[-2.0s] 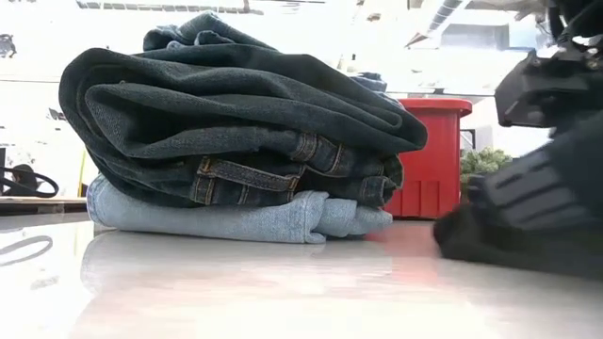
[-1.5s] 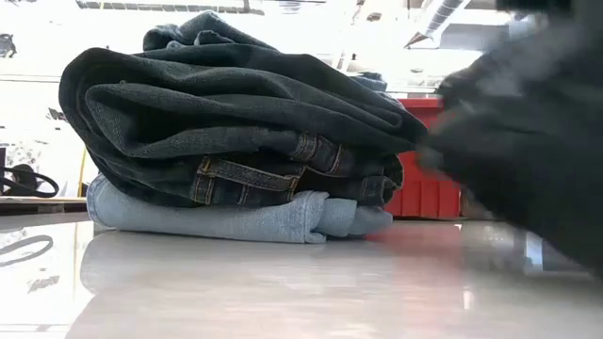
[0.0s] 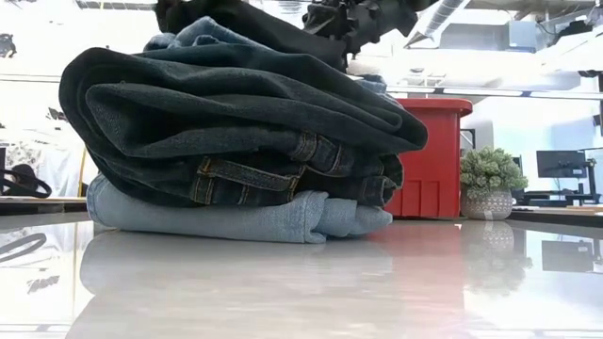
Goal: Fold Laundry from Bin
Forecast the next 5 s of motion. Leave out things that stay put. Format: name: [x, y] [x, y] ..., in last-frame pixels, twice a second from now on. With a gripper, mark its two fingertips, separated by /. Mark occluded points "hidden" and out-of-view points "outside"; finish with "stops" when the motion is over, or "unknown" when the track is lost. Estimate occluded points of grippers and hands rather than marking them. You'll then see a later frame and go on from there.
dark denim jeans: [237, 126] [237, 126] [237, 126] [237, 126] [237, 126] [237, 126] [237, 126] [237, 126] [237, 126] [237, 126] [224, 127]
robot's left gripper: outside [273, 57]/[276, 49] [246, 4]/outside [227, 18]/[227, 11] [218, 45]/[218, 40] [221, 40]/[221, 34] [224, 91]/[225, 86] [208, 12]/[208, 4] [109, 81]/[110, 45] [122, 157]/[135, 107] [146, 169]/[152, 129]
robot's right gripper: [286, 58]/[291, 78] [301, 28]/[301, 46] [221, 26]/[222, 32] [190, 57]/[190, 58] [197, 74]/[198, 75] [199, 26]/[199, 28] [212, 73]/[212, 74] outside [396, 86]/[398, 91] [417, 147]/[438, 186] [361, 180]/[389, 232]

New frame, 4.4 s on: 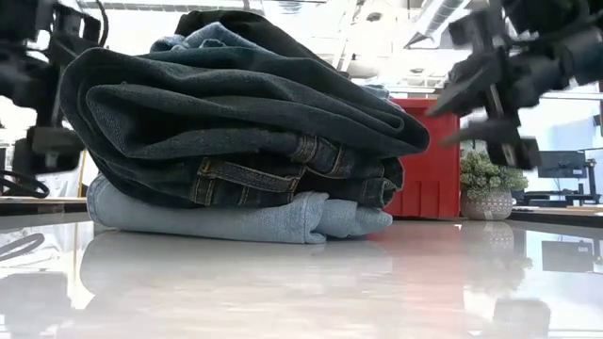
black garment with gray lettering: [255, 46] [251, 46] [235, 45] [240, 44] [250, 42] [273, 11] hidden hidden hidden hidden [257, 17]
dark denim jeans: [237, 126] [231, 127] [203, 127] [198, 123] [204, 124] [237, 97] [269, 57] [285, 24] [282, 16] [247, 53] [215, 90]
light blue jeans: [238, 213] [234, 213] [218, 214] [215, 214] [220, 215] [256, 199] [281, 164] [278, 130] [264, 126] [230, 170] [202, 204]
medium blue jeans: [253, 71] [247, 69] [227, 63] [229, 58] [234, 57] [243, 21] hidden hidden hidden hidden [226, 24]
robot's left gripper: [118, 143]/[130, 93] [137, 173]/[146, 132] [156, 197]/[169, 161] [175, 214]/[185, 191] [194, 181]/[197, 170] [227, 149]/[228, 137] [257, 101]/[259, 87] [270, 9]/outside [262, 18]/[265, 6] [189, 120]/[192, 111] [157, 172]/[162, 162]
robot's right gripper: [421, 133]/[435, 163] [381, 184]/[411, 236] [280, 193]/[311, 240] [280, 206]/[302, 237] [285, 188]/[294, 201] [296, 145]/[304, 157] [306, 94]/[313, 107] [311, 4]/[315, 19] [310, 17]/[316, 31] [290, 124]/[300, 136] [302, 173]/[310, 189]

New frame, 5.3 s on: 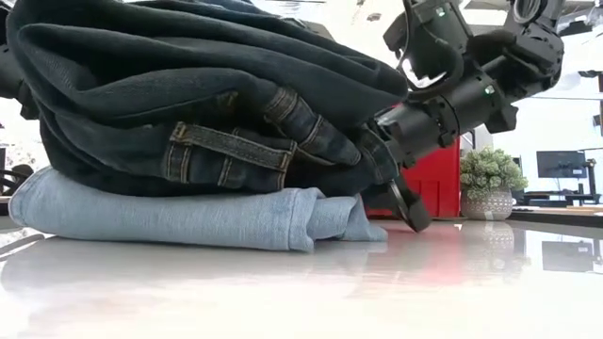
dark denim jeans: [205, 100] [200, 98] [200, 98] [218, 101] [237, 105] [223, 109] [224, 118] [245, 100] [267, 55] [289, 14] [308, 21]
light blue jeans: [196, 213] [192, 213] [193, 213] [213, 214] [233, 215] [229, 216] [236, 217] [257, 185] [268, 131] [287, 53] [307, 44]
medium blue jeans: [212, 36] [204, 33] [202, 31] [225, 35] [248, 39] [247, 40] [244, 41] hidden hidden hidden hidden
robot's left gripper: [134, 203]/[155, 167] [110, 211]/[140, 173] [100, 204]/[124, 177] [127, 238]/[153, 205] [163, 237]/[186, 203] [168, 234]/[178, 224] [190, 212]/[197, 202] [212, 186]/[215, 180] [225, 113]/[228, 106] [242, 25]/[245, 17] [284, 2]/outside
robot's right gripper: [290, 178]/[317, 224] [288, 177]/[320, 232] [288, 178]/[319, 232] [288, 180]/[319, 233] [295, 213]/[327, 253] [269, 237]/[286, 256] [265, 215]/[281, 233] [277, 179]/[292, 195] [284, 105]/[294, 123] [291, 18]/[299, 35] [316, 0]/[321, 13]

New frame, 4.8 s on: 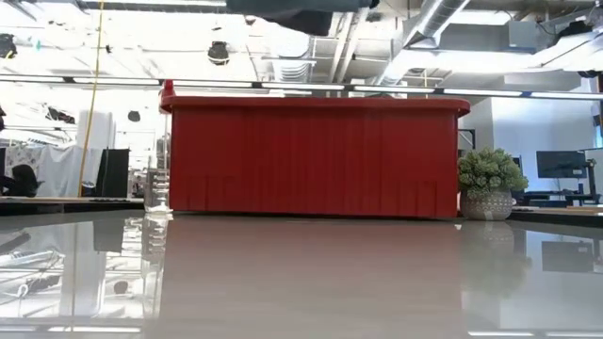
black garment with gray lettering: hidden hidden [318, 63] [318, 86] [311, 98] [308, 102] [307, 103] [307, 103] hidden hidden hidden
dark denim jeans: [301, 2] [318, 49] [314, 118] hidden hidden hidden hidden hidden hidden hidden hidden
light blue jeans: [300, 12] [318, 91] hidden hidden hidden hidden hidden hidden hidden hidden hidden
medium blue jeans: hidden [316, 9] [311, 81] hidden hidden hidden hidden hidden hidden hidden hidden
robot's left gripper: outside [294, 62]/[298, 58] [286, 141]/[291, 139] [268, 154]/[276, 153] [248, 154]/[258, 156] [235, 146]/[243, 149] [272, 82]/[282, 77] [314, 110]/[324, 107] [291, 130]/[302, 126] [295, 82]/[304, 73] [272, 15]/outside
robot's right gripper: outside [316, 66]/[322, 75] [319, 141]/[326, 148] [334, 164]/[349, 174] [363, 161]/[378, 169] [362, 143]/[377, 148] [352, 153]/[368, 158] [370, 134]/[385, 139] [381, 54]/[394, 66] outside outside

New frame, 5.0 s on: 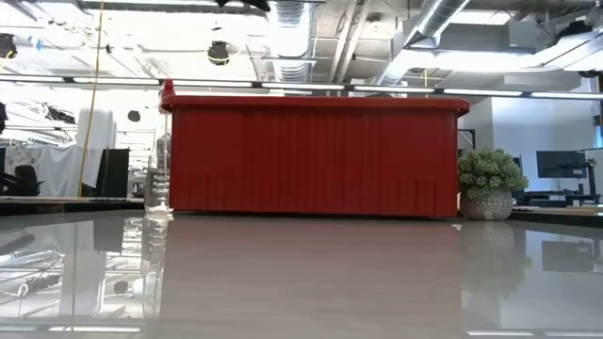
robot's left gripper: [272, 15]/outside [220, 33]/[220, 4] [159, 42]/[153, 10] [172, 70]/[167, 40] [169, 60]/[164, 33] [171, 71]/[168, 47] [172, 87]/[171, 82] [170, 108]/[170, 107] stops
robot's right gripper: outside [387, 32]/[392, 55] [405, 72]/[405, 72] [421, 105]/[421, 105] [452, 118]/[452, 118] [458, 128]/[458, 128] [460, 135]/[459, 137] stops

